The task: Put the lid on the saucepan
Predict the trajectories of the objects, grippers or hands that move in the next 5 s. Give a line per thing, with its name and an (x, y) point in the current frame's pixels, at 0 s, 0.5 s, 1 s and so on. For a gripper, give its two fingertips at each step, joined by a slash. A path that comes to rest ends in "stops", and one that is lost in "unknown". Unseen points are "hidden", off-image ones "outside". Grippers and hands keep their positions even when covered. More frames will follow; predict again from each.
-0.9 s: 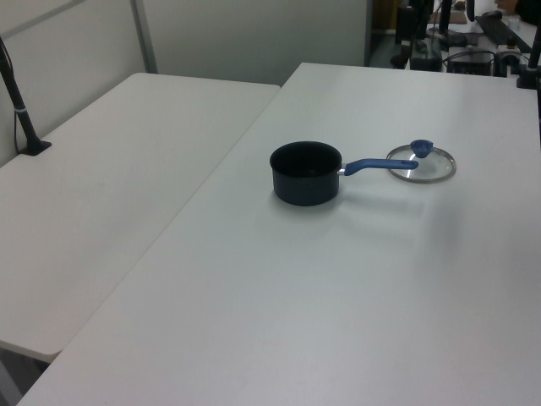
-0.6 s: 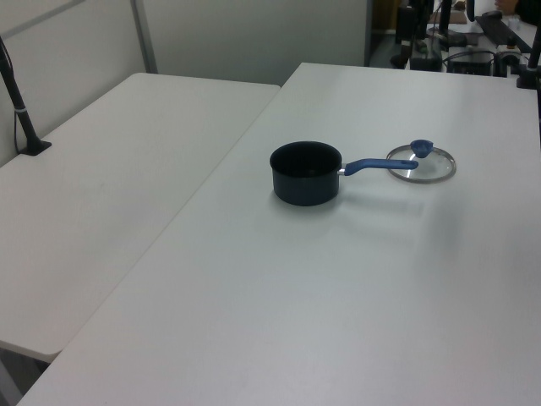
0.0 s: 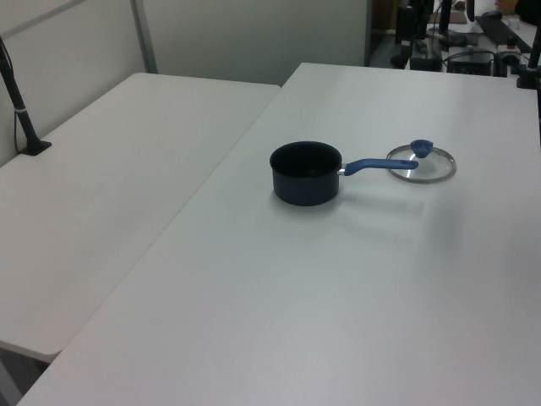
glass lid with blue knob: (421, 162) (421, 162) (421, 162) (421, 162) (421, 162) (421, 162) (421, 162) (421, 163) (420, 153) (405, 119) (358, 102)
gripper: (419, 40)/(406, 56) (419, 40)/(406, 56) (419, 40)/(406, 56) (420, 39)/(407, 56) (425, 37)/(424, 53) (457, 55)/(467, 68) (449, 108)/(455, 126) (427, 142)/(426, 160) (419, 148)/(415, 161) (413, 91)/(407, 101) (354, 89)/(343, 99)

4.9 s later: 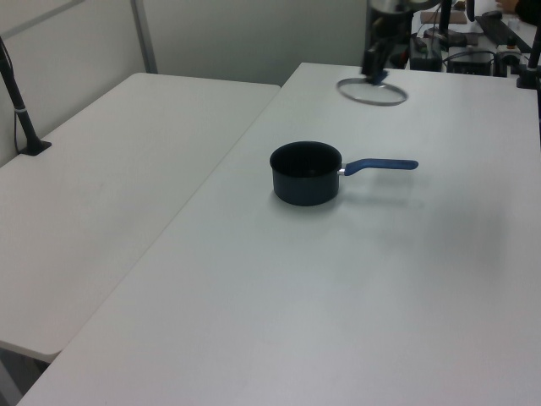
glass lid with blue knob: (373, 90) (320, 134) (313, 144) (310, 150) (308, 150) (304, 145) (297, 153) stops
gripper: (374, 78)/(365, 88) (327, 121)/(314, 131) (319, 129)/(305, 139) (320, 137)/(305, 147) (317, 136)/(302, 146) (313, 130)/(298, 139) (305, 140)/(289, 149) (307, 140)/(289, 151) (327, 99)/(301, 113) (396, 36)/(374, 50) (416, 36)/(405, 52)

